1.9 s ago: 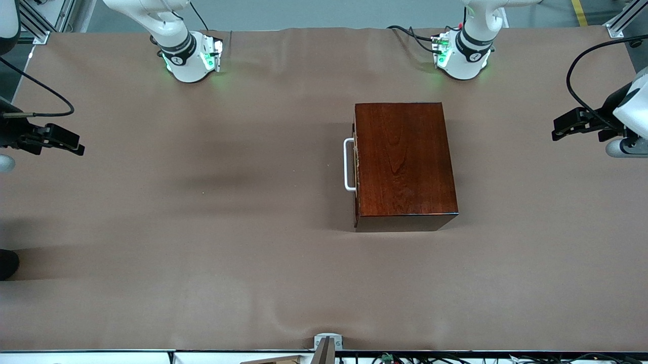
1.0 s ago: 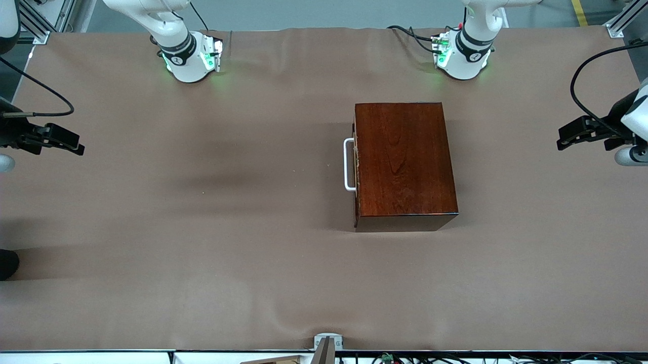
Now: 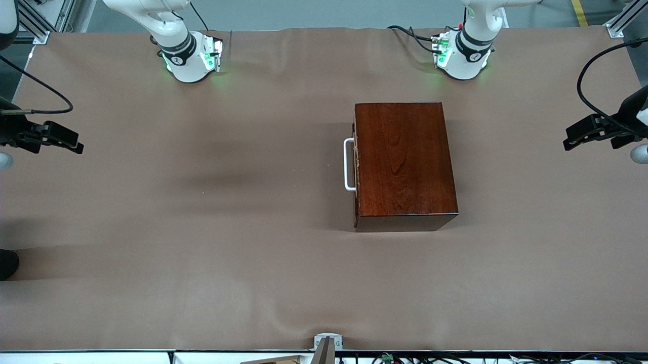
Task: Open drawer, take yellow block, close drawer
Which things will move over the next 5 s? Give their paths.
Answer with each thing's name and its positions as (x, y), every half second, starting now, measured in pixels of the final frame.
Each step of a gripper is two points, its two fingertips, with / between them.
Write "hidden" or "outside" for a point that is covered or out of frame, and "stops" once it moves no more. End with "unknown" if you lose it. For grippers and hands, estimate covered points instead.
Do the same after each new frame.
robot's left gripper: (567, 147)/(611, 145) (545, 147)/(588, 144) (483, 152)/(519, 141) (421, 170)/(454, 156) (383, 190)/(414, 176) (365, 191)/(396, 180) (328, 173)/(359, 164) (319, 170)/(347, 163) stops

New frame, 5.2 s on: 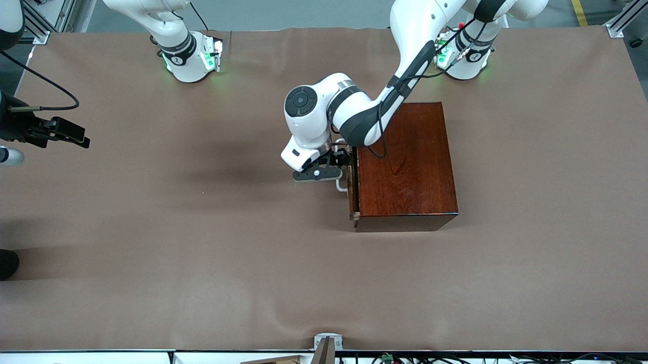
wooden drawer with white handle: (395, 166) (379, 166) (371, 166) (362, 166) (351, 166) stops
yellow block: hidden hidden (359, 186) (350, 186) (339, 186) (338, 186) stops
robot's left gripper: (309, 172)/(338, 169) (292, 170)/(321, 169) (290, 171)/(318, 169) (280, 170)/(309, 168) (268, 168)/(297, 167) (262, 170)/(292, 168) (316, 195)/(347, 184) (435, 233)/(464, 212) (518, 202)/(549, 184) (551, 151)/(592, 144) (544, 125)/(586, 128)
robot's right gripper: (48, 144)/(87, 144) (48, 144)/(87, 144) (48, 143)/(87, 143) (48, 143)/(87, 143) (48, 143)/(87, 143) (48, 143)/(87, 143) (48, 143)/(87, 143) (99, 138)/(138, 140) (213, 119)/(240, 138) (277, 147)/(290, 176) (324, 164)/(323, 194)

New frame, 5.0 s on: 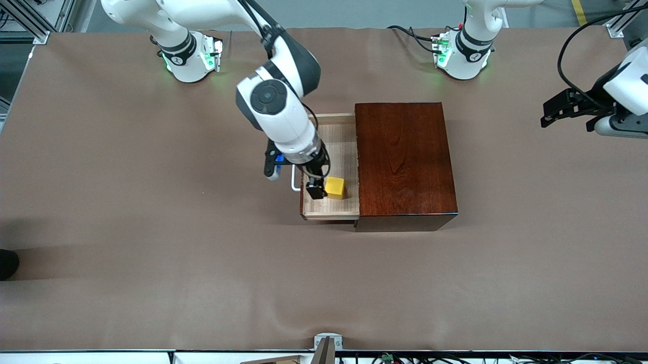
yellow block: (334, 187) (335, 188) (323, 177) (312, 166) (300, 155) (193, 162) (152, 173) (118, 184) (128, 194) (145, 191) (147, 189)
robot's left gripper: (544, 125)/(586, 128) (545, 125)/(586, 129) (544, 125)/(587, 130) (546, 127)/(589, 130) (545, 132)/(587, 133) (537, 145)/(578, 143) (516, 145)/(556, 146) (433, 157)/(470, 155) (364, 154)/(393, 137) (320, 155)/(340, 132) (296, 168)/(299, 141)
robot's right gripper: (325, 165)/(324, 194) (333, 172)/(328, 200) (336, 176)/(332, 202) (338, 178)/(336, 195) (296, 148)/(300, 167) (181, 151)/(195, 164) (108, 162)/(125, 165) (108, 182)/(123, 183) (118, 190)/(133, 190) (136, 187)/(151, 188) (132, 185)/(154, 187)

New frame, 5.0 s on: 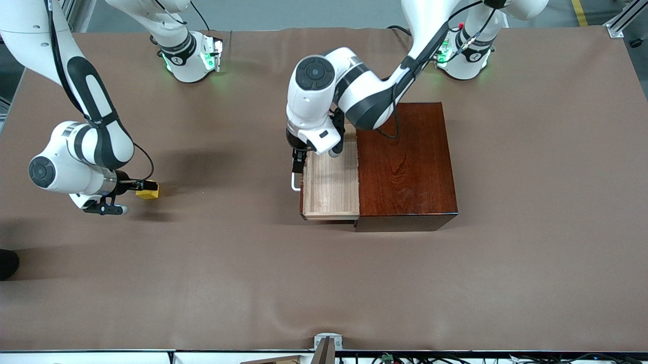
wooden drawer with white handle: (348, 166) (348, 166) (348, 166) (353, 165) (377, 166) (397, 166) stops
robot's left gripper: (296, 169)/(299, 141) (295, 175)/(294, 148) (297, 172)/(298, 146) (299, 169)/(302, 143) (325, 174)/(325, 147) (351, 181)/(347, 153) (355, 182)/(351, 154) (368, 194)/(361, 163) (446, 216)/(434, 179) (518, 231)/(512, 192) (577, 223)/(584, 186)
robot's right gripper: (131, 185)/(154, 187) (107, 180)/(134, 182) (79, 151)/(111, 157) (53, 139)/(89, 142) stops

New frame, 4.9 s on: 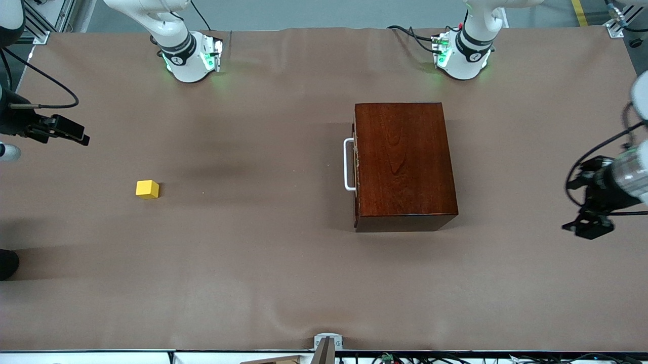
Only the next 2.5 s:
robot's left gripper: (566, 228)/(568, 189) (569, 195)/(594, 172) (549, 153)/(587, 146) (553, 144)/(591, 138) (562, 132)/(605, 132) (555, 136)/(598, 136)

